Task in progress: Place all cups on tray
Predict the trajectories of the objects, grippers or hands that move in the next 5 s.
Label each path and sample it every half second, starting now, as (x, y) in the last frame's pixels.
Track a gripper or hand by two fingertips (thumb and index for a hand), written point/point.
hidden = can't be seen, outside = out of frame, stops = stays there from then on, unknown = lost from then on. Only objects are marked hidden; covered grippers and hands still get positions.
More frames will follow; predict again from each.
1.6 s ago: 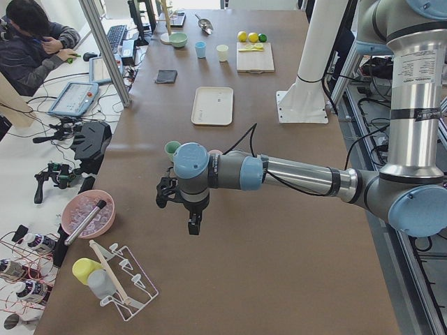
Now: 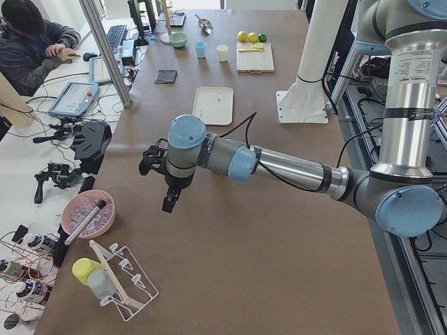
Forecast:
pink cup: hidden hidden hidden hidden (215, 160) (215, 160) (215, 160) (215, 150) (216, 129) (217, 111) (220, 111)
hand on the left: (54, 46)/(56, 53) (54, 47)/(56, 55) (55, 49)/(55, 57) (57, 46)/(61, 53) (59, 44)/(66, 49) stops
hand on the right: (72, 51)/(75, 56) (71, 50)/(75, 55) (70, 50)/(75, 54) (65, 46)/(71, 52) (61, 44)/(68, 50) stops
robot's left gripper: (167, 209)/(178, 186) (160, 206)/(172, 184) (173, 194)/(183, 174) (194, 180)/(199, 160) (203, 174)/(207, 158) (208, 170)/(211, 158) (212, 172)/(214, 161) (213, 158)/(214, 158) (209, 129)/(209, 128) (218, 116)/(218, 116) (222, 113)/(222, 112)
robot's right gripper: (215, 0)/outside (217, 0)/outside (216, 14)/(215, 8) (214, 26)/(214, 21) (213, 27)/(214, 22) (213, 27)/(214, 22) (213, 27)/(214, 22) (213, 27)/(214, 22) (213, 28)/(214, 22) (208, 30)/(208, 24) (204, 31)/(205, 26)

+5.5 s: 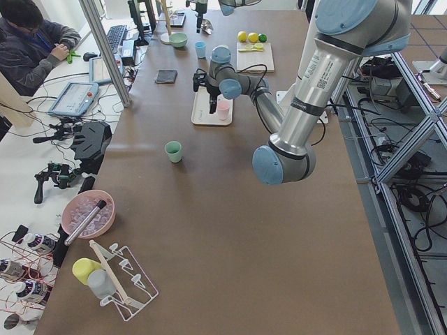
green cup: (173, 151) (173, 151) (173, 151) (173, 151) (173, 151) (173, 151) (173, 151) (173, 151) (173, 151) (174, 147) (176, 137)
blue cup: (200, 50) (200, 50) (200, 50) (197, 56) (200, 70) (204, 85) (206, 91) stops
robot's left gripper: (210, 114)/(211, 101) (201, 127)/(203, 112) (199, 130)/(202, 115) (197, 131)/(201, 117) (187, 148)/(192, 132) (183, 155)/(189, 139) (182, 156)/(188, 140) (174, 161)/(180, 145) (166, 160)/(172, 145) (169, 162)/(174, 148) (175, 158)/(176, 155)
robot's right gripper: (198, 34)/(199, 29) (199, 44)/(200, 37) (201, 48)/(202, 44) (198, 53)/(198, 53) (197, 68)/(197, 68) (207, 85)/(207, 85) (206, 86)/(208, 83) (205, 68)/(210, 61) (213, 52)/(216, 45) (217, 49)/(218, 42) (217, 49)/(218, 41)

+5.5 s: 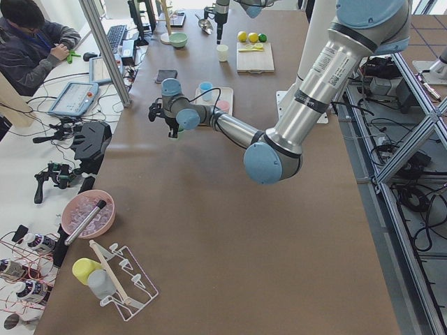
green cup: (178, 126) (192, 110) (197, 109) (200, 110) (200, 110) (200, 110) (200, 110) (200, 110) (200, 110) (200, 110) hidden
cream cup: (222, 53) (222, 53) (222, 53) (222, 53) (222, 53) (222, 53) (220, 56) (218, 62) (221, 73) (225, 83) (226, 87)
robot's left gripper: (176, 138)/(176, 138) (188, 119)/(188, 118) (200, 117)/(200, 116) (200, 113)/(201, 105) (186, 110)/(188, 96) (183, 113)/(186, 99) (183, 114)/(186, 100) (181, 118)/(185, 104) (170, 139)/(176, 124) (164, 152)/(172, 137) (165, 157)/(173, 142)
robot's right gripper: (218, 45)/(218, 37) (221, 42)/(220, 35) (222, 40)/(221, 33) (222, 41)/(222, 34) (221, 43)/(221, 36) (221, 50)/(221, 44) (221, 54)/(221, 52) (217, 61)/(217, 60) (222, 72)/(222, 71) (226, 81)/(226, 80) (222, 80)/(225, 74)

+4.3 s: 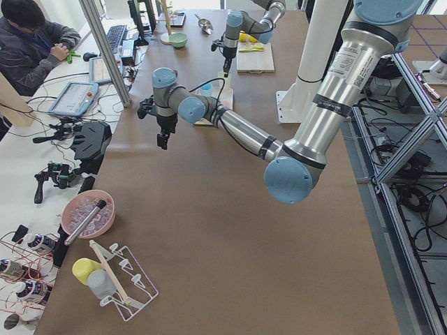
robot's left gripper: (165, 148)/(173, 134) (165, 155)/(173, 140) (161, 167)/(170, 152) (151, 208)/(162, 187) (180, 253)/(184, 225) (200, 266)/(199, 238) (200, 246)/(198, 220) (200, 240)/(200, 215) (202, 241)/(202, 217) (203, 245)/(203, 220) (203, 246)/(202, 221)
robot's right gripper: (225, 78)/(225, 78) (224, 82)/(226, 79) (218, 74)/(221, 67) (208, 48)/(209, 41) (211, 15)/(210, 9) (222, 14)/(223, 7) (221, 10)/(222, 5) (225, 4)/outside stops

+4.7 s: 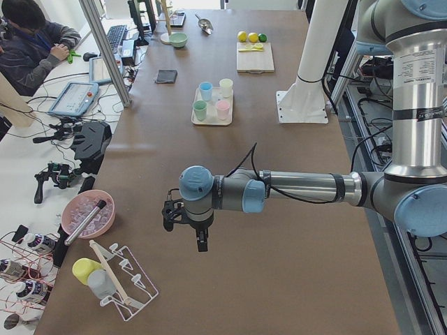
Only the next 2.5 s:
hand on the left: (59, 45)/(65, 48) (60, 46)/(65, 50) (60, 48)/(65, 52) (52, 51)/(49, 57) (42, 31)/(38, 32) (33, 12)/(29, 8)
hand on the right: (61, 45)/(68, 50) (64, 46)/(70, 52) (66, 48)/(71, 53) (68, 52)/(72, 57) stops

